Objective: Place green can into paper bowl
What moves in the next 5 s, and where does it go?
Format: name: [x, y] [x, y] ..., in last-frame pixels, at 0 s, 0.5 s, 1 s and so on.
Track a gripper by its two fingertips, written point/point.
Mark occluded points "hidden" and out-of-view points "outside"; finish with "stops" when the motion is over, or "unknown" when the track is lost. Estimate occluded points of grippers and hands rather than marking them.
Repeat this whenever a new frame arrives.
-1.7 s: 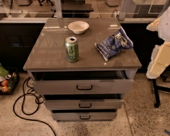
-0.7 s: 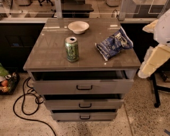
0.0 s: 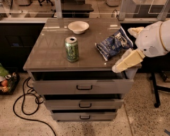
robot gripper: [114, 70]/[129, 30] [107, 64]/[124, 26] [100, 62]/[119, 26] [93, 60]/[112, 28] [87, 59]/[107, 31] [82, 59]/[103, 33] [77, 58]/[97, 34] [72, 57]/[91, 34] [67, 56]/[86, 34] [66, 53]/[82, 36] [66, 50]/[78, 38]

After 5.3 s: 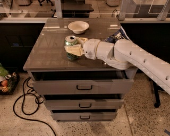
green soda can: [71, 48] [71, 47] [69, 39] [67, 27] [67, 18] [69, 13] [72, 11] [72, 12] [73, 13] [76, 14] [78, 16]
robot gripper: [66, 48]/[75, 39] [65, 48]/[75, 38] [63, 39]/[73, 31] [61, 25]/[70, 18] [61, 16]/[70, 10] [63, 11]/[72, 6] [66, 9]/[74, 5] [66, 10]/[75, 6] [67, 11]/[75, 7] [70, 13]/[78, 9] [73, 15]/[80, 11]

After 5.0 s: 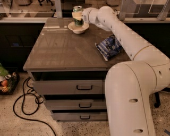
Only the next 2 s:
green soda can: [78, 16] [77, 19] [76, 19] [76, 20] [77, 22]
robot gripper: [73, 15]/[80, 11] [72, 17]/[79, 13] [71, 17]/[79, 14] [70, 18]/[80, 14] [67, 19]/[83, 13]

